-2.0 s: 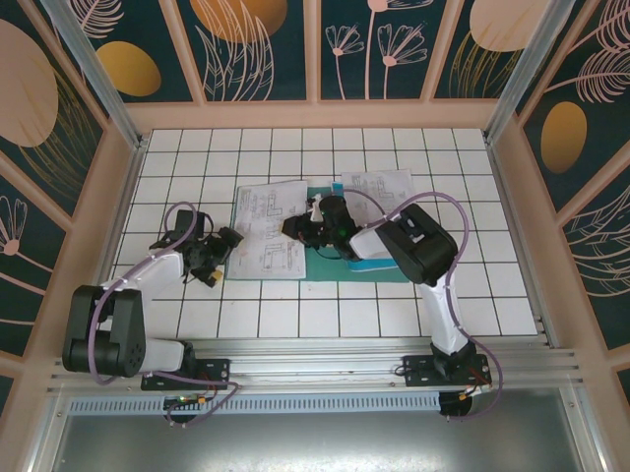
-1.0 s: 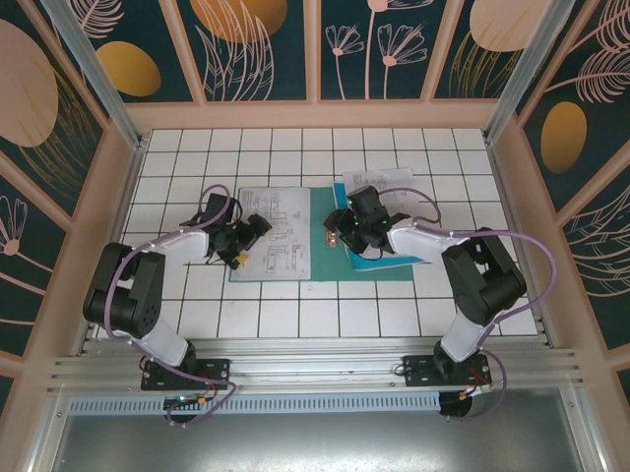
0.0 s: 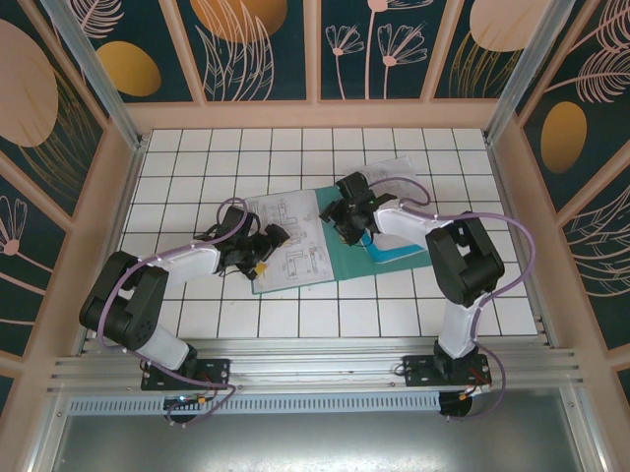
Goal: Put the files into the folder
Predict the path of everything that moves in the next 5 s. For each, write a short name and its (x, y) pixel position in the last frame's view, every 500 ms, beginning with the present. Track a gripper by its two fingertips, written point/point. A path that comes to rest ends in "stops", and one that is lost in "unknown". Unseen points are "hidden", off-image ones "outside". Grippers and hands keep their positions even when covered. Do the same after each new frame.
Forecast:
teal clip folder: (335, 233) (335, 233) (335, 233) (335, 233) (335, 233) (335, 233) (335, 233) (334, 234) (329, 234) (321, 235) (319, 235)
white printed diagram sheet: (287, 240) (287, 240) (287, 241) (287, 241) (287, 241) (287, 241) (287, 241) (287, 241) (281, 239) (272, 237) (269, 236)
printed papers with blue backing sheet: (392, 207) (391, 207) (391, 207) (391, 207) (391, 207) (391, 207) (391, 207) (390, 207) (386, 209) (381, 214) (380, 216)
robot's left gripper: (266, 265)/(286, 242) (266, 266)/(286, 242) (265, 267)/(285, 243) (264, 268)/(284, 244) (263, 268)/(283, 244) (262, 269)/(283, 245) (262, 269)/(282, 245) (261, 269)/(282, 245) (256, 268)/(277, 244) (240, 260)/(262, 236) (283, 242)/(302, 225)
robot's right gripper: (326, 220)/(341, 234) (325, 227)/(340, 240) (326, 229)/(342, 242) (327, 231)/(344, 243) (325, 232)/(343, 242) (324, 232)/(343, 241) (331, 197)/(349, 210) (327, 229)/(343, 244) (313, 185)/(327, 199) (308, 177)/(321, 192) (372, 185)/(382, 202)

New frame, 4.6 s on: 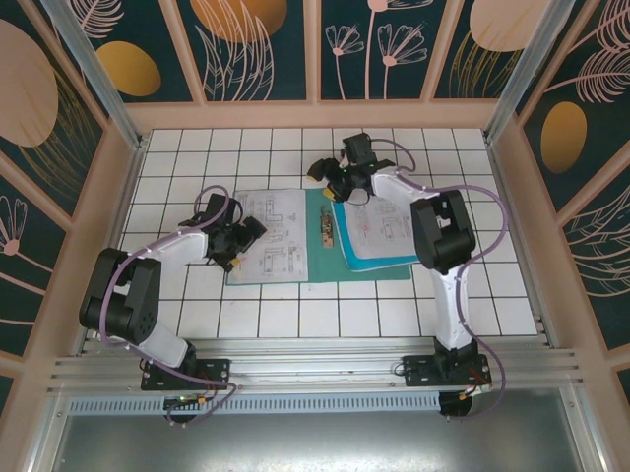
printed papers with blue backing sheet: (380, 215) (380, 216) (379, 216) (378, 218) (376, 220) (375, 222) (374, 222) (372, 224) (369, 227) (366, 230) (365, 235)
robot's left gripper: (239, 259)/(260, 235) (301, 246)/(318, 231) (338, 266)/(349, 256) (347, 270)/(356, 260) (347, 269)/(355, 261) (348, 267)/(354, 260) (349, 265)/(354, 260) (348, 266)/(351, 263) (348, 268)/(348, 267) (339, 271)/(339, 270) (335, 271)/(336, 271)
robot's right gripper: (310, 177)/(324, 191) (373, 195)/(382, 211) (370, 203)/(377, 220) (365, 214)/(372, 231) (360, 220)/(368, 236) (359, 224)/(367, 240) (358, 224)/(367, 240) (358, 225)/(367, 241) (352, 215)/(365, 231) (355, 201)/(369, 217) (355, 205)/(370, 221)

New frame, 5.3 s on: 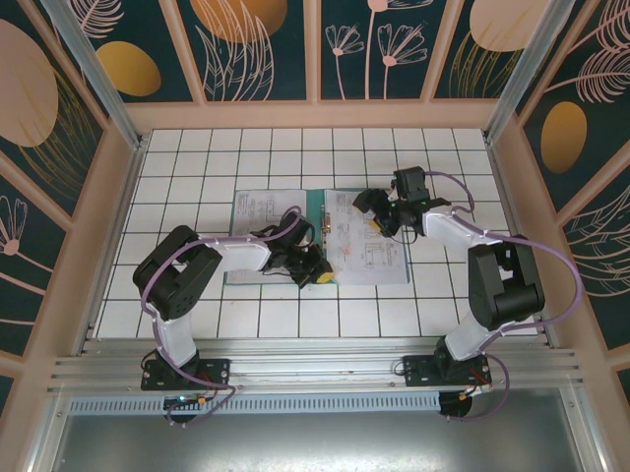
robot's left gripper: (331, 276)/(331, 275) (330, 275)/(330, 274) (332, 271)/(332, 271) (325, 276)/(335, 266) (315, 255)/(326, 243) (271, 255)/(275, 250) (267, 267)/(272, 262) stops
robot's right gripper: (356, 207)/(370, 223) (357, 206)/(371, 222) (357, 208)/(371, 224) (357, 209)/(372, 225) (340, 200)/(355, 214) (314, 194)/(332, 204) (310, 197)/(329, 205) (307, 197)/(326, 205) (305, 198)/(324, 206) (304, 200)/(322, 208) (337, 214)/(353, 227)

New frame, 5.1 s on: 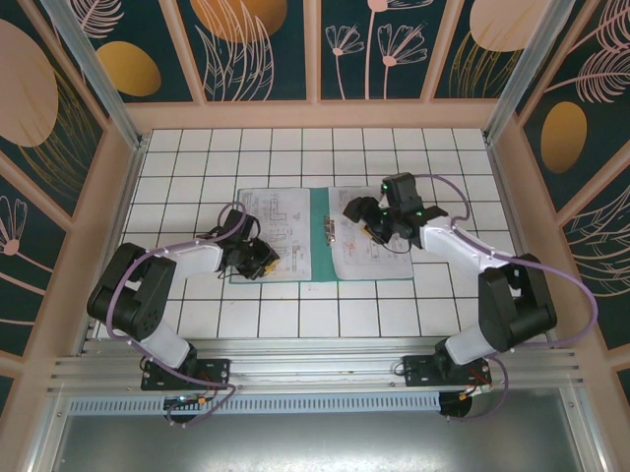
teal clip folder: (322, 234) (338, 228) (339, 227) (339, 227) (339, 227) (339, 227) (342, 229) stops
white printed diagram sheet: (273, 235) (295, 242) stops
printed papers with blue backing sheet: (370, 232) (382, 212) (383, 211) (383, 211) (383, 211) (383, 211) (387, 216) stops
robot's left gripper: (273, 266)/(277, 261) (306, 272)/(309, 268) (310, 272)/(314, 268) (311, 271)/(314, 268) (311, 272)/(314, 268) (311, 271)/(314, 268) (308, 272)/(311, 270) stops
robot's right gripper: (346, 214)/(361, 228) (361, 216)/(370, 232) (347, 211)/(355, 224) (346, 218)/(350, 226) (347, 221)/(349, 223) (349, 225)/(350, 226) (355, 237)/(355, 237) (358, 240)/(358, 240) stops

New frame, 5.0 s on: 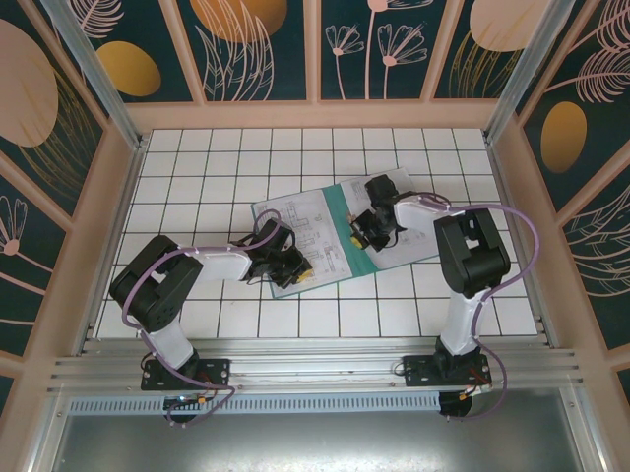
robot's right gripper: (356, 244)/(356, 244) (358, 238)/(359, 239) (361, 236)/(361, 237) (361, 243)/(361, 244) (359, 243)/(359, 243) (351, 217)/(356, 223) (350, 207)/(357, 218) (355, 217)/(362, 228) (354, 219)/(359, 227) (355, 225)/(357, 228) (357, 231)/(357, 231)

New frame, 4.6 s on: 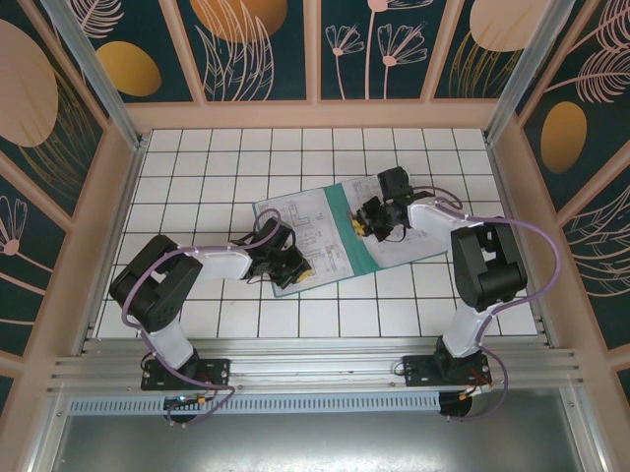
white printed diagram sheet: (302, 240) (302, 240) (302, 240) (302, 240) (302, 240) (302, 240) (298, 238) (290, 236) stops
printed papers with blue backing sheet: (392, 217) (392, 217) (392, 217) (392, 217) (392, 217) (392, 217) (389, 222) (385, 230) stops
robot's left gripper: (307, 273)/(309, 271) (307, 273)/(309, 271) (307, 273)/(308, 271) (306, 274)/(308, 272) (306, 274)/(308, 272) (306, 274)/(308, 272) (299, 274)/(300, 272) (285, 259)/(292, 252) (247, 254)/(264, 241) (238, 259)/(259, 244) (241, 266)/(262, 252)
robot's right gripper: (355, 225)/(357, 227) (357, 233)/(357, 233) (360, 238)/(360, 238) (362, 239)/(363, 240) (360, 240)/(360, 240) (357, 237)/(360, 241) (355, 216)/(364, 229) (344, 239)/(354, 250) (333, 249)/(343, 259) (332, 256)/(343, 265) (332, 256)/(343, 265)

